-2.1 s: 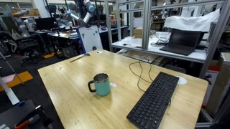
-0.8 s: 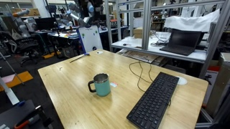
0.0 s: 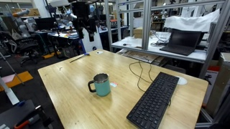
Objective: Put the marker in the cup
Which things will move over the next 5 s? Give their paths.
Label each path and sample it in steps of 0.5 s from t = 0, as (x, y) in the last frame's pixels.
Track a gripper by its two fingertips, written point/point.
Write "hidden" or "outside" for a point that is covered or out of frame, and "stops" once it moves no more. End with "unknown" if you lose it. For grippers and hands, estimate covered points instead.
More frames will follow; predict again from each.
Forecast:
gripper: (92, 41)/(83, 39) (92, 43)/(82, 40) (93, 53)/(87, 48) (94, 58)/(90, 53) (97, 63)/(94, 58) (98, 66)/(94, 60) (99, 69)/(95, 64) (104, 76)/(100, 70) (106, 76)/(103, 70) (108, 78)/(106, 74) (108, 77)/(107, 76)

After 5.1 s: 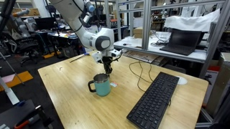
black and white marker: hidden (104, 72) (107, 65) (108, 66) (111, 57) (114, 47) (117, 38) (116, 38) (112, 48) (105, 55) (102, 63)
gripper: (108, 77)/(107, 75) (111, 70)/(110, 69) (113, 63)/(112, 62) (114, 63)/(113, 61) (114, 63)/(113, 62) (118, 56)/(117, 55) (121, 33)/(120, 32) (121, 26)/(119, 25) (117, 41)/(116, 40) (111, 48)/(110, 47) (108, 58)/(107, 56)

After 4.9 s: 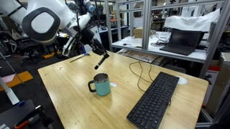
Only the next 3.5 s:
black and white marker: (102, 62) (104, 67) (106, 70) (106, 71) (102, 80) stops
gripper: (108, 56)/(107, 54) (110, 61)/(109, 60) (112, 65)/(111, 63) (113, 65)/(113, 63) (112, 66)/(111, 62) (113, 61)/(112, 54) (117, 50)/(116, 44) (115, 47)/(114, 41)

